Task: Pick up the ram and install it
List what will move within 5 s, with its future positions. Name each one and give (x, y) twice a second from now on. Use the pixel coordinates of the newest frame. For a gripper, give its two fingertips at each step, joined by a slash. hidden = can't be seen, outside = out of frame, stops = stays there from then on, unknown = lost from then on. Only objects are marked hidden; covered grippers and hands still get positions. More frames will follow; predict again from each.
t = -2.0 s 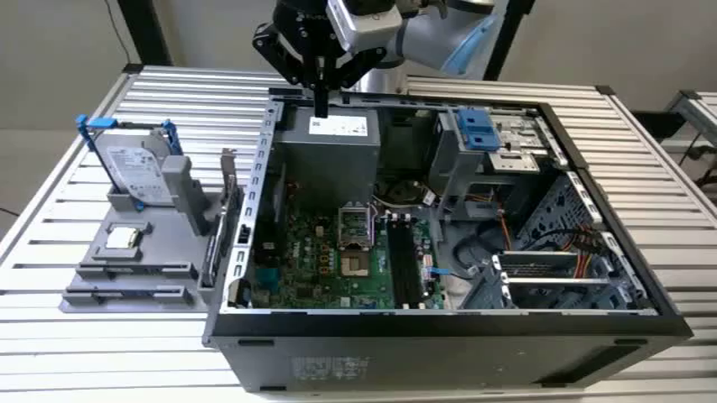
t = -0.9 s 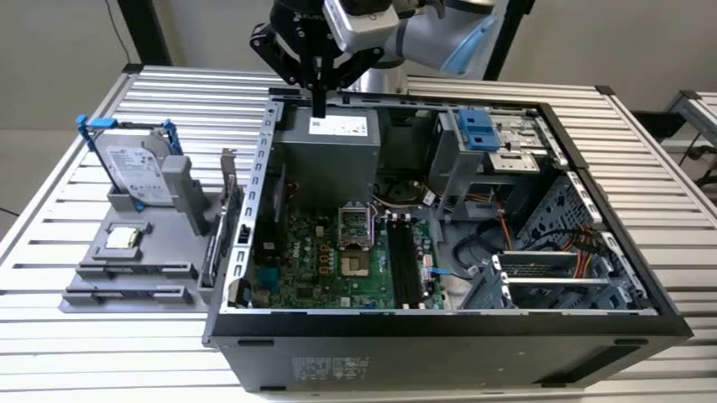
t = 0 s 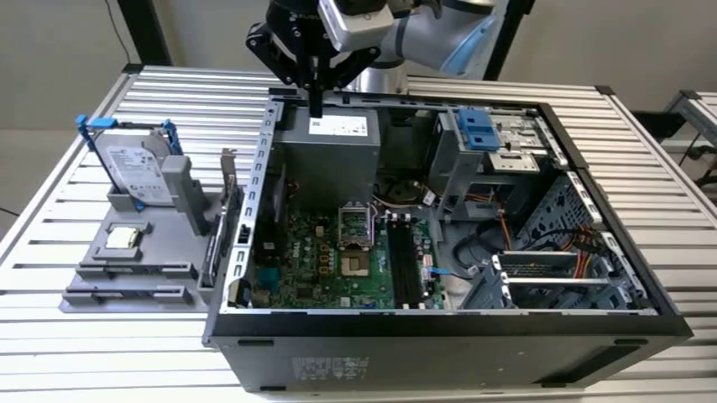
gripper: (318, 112)/(318, 112) (312, 112)/(312, 112) (305, 112)/(305, 112) (298, 112)/(298, 112) (285, 112)/(285, 112) (276, 111)/(276, 111) (267, 111)/(267, 111) (258, 111)/(258, 111) (247, 110)/(247, 110) (236, 110)/(236, 110) (225, 110)/(225, 110)

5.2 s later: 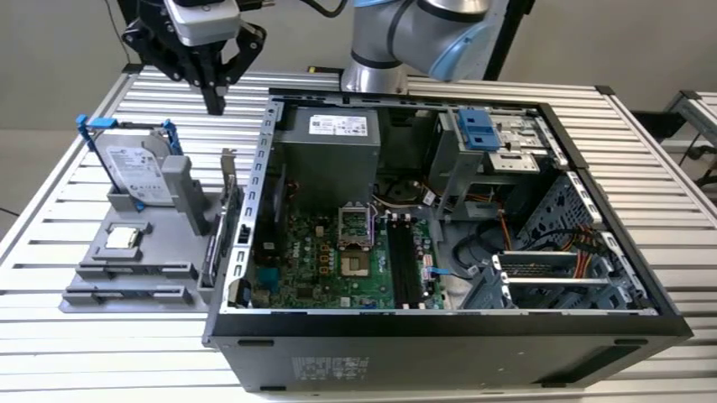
gripper: (221, 110)/(221, 110) (209, 109)/(209, 109) (197, 109)/(197, 109) (185, 108)/(185, 108) (173, 108)/(173, 108) (161, 108)/(161, 108) (149, 107)/(149, 107) (137, 107)/(137, 107) (125, 106)/(125, 106) (116, 106)/(116, 106) (114, 106)/(114, 106)

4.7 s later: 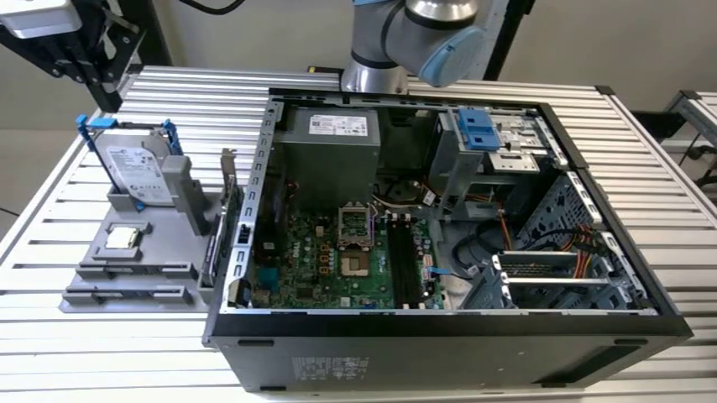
gripper: (114, 106)/(114, 106) (113, 107)/(113, 107) (110, 111)/(110, 111) (106, 117)/(106, 117) (101, 122)/(101, 122) (95, 128)/(95, 128) (88, 134)/(88, 134) (83, 139)/(83, 139) (79, 144)/(79, 144) (74, 150)/(74, 150) (70, 156)/(70, 156)

